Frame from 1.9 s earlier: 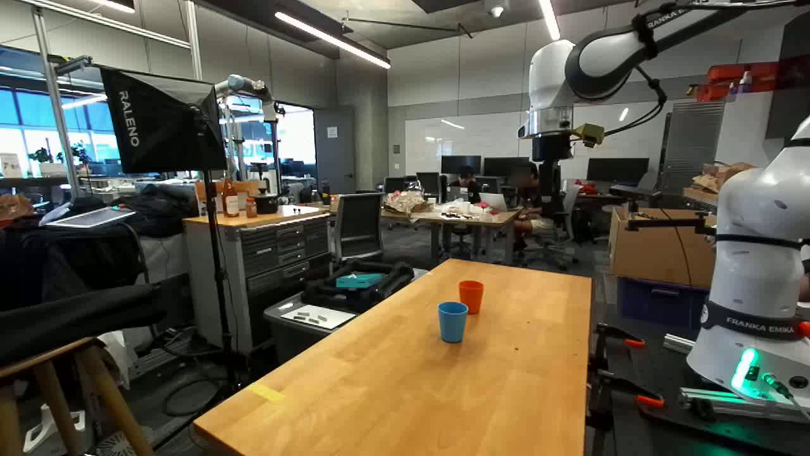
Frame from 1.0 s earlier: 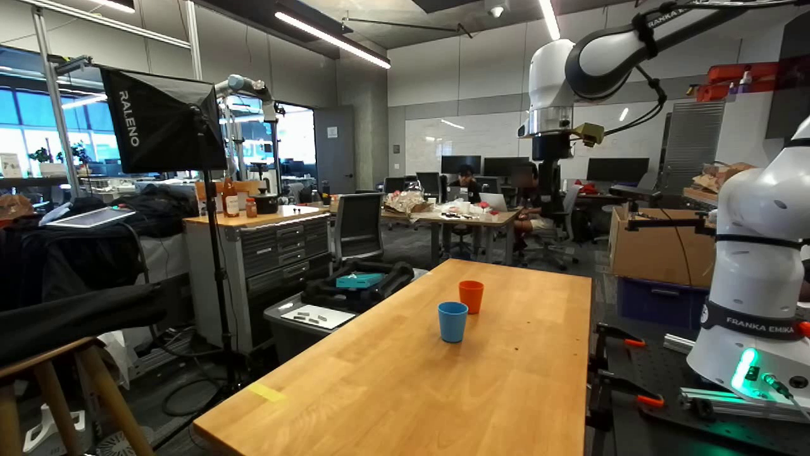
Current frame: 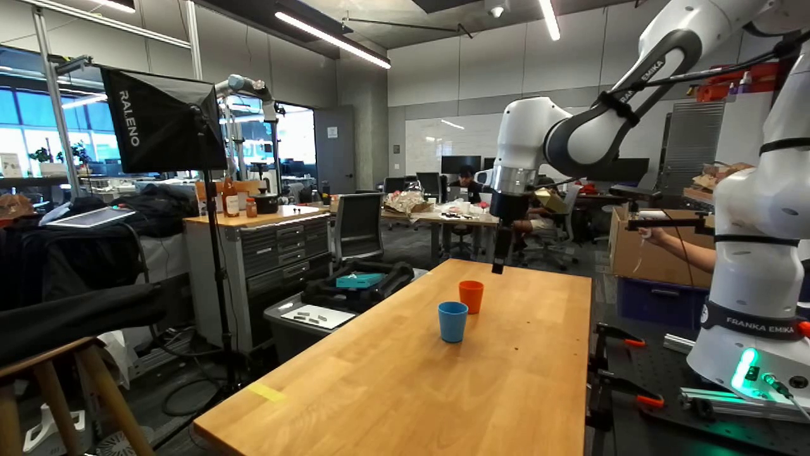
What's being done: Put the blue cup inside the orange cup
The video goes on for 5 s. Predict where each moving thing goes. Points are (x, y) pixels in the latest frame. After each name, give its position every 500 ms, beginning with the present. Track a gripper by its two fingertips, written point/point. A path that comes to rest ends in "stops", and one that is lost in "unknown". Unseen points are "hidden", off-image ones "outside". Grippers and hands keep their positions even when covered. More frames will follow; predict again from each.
blue cup: (452, 322) (452, 322) (452, 322) (447, 322) (450, 320) (453, 320) (456, 320) (458, 313) (455, 278) (456, 250) (470, 256)
gripper: (498, 258)/(497, 272) (481, 276)/(479, 293) (473, 302)/(468, 322) (444, 313)/(435, 333) (441, 309)/(429, 327) (451, 309)/(439, 327) (459, 333)/(455, 341) (451, 331)/(451, 332) (434, 288)/(434, 289) (452, 260)/(451, 261) (467, 267)/(466, 267)

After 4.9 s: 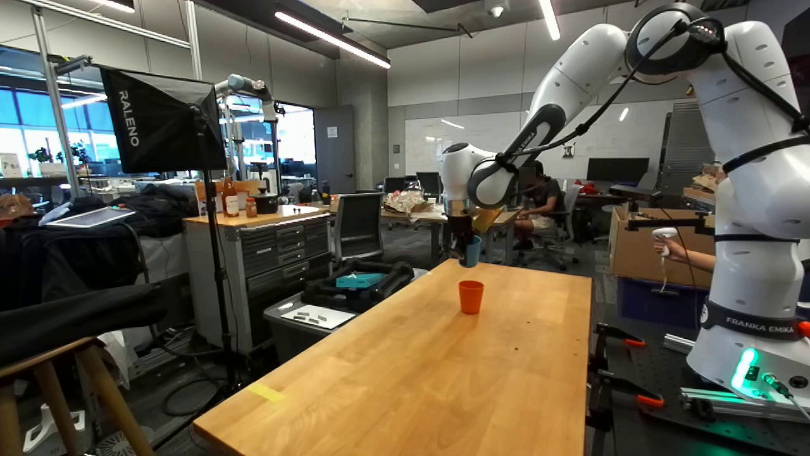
blue cup: (468, 251) (477, 270) (478, 271) (480, 271) (480, 260) (480, 247) (480, 237) (481, 240) (483, 246) (483, 258) (478, 270)
gripper: (464, 262)/(463, 263) (474, 281)/(473, 282) (477, 289)/(477, 289) (477, 285)/(476, 286) (472, 266)/(471, 267) (473, 244)/(472, 245) (473, 246)/(473, 246) (475, 249)/(474, 250) (480, 256)/(479, 256) (479, 270)/(479, 271) (475, 280)/(474, 281)

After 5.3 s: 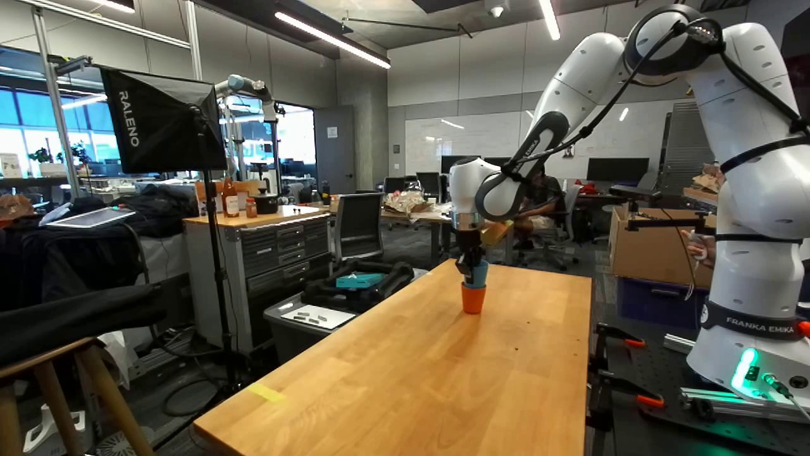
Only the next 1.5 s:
gripper: (472, 280)/(470, 282) (470, 271)/(460, 281) (460, 260)/(446, 271) (454, 245)/(440, 255)

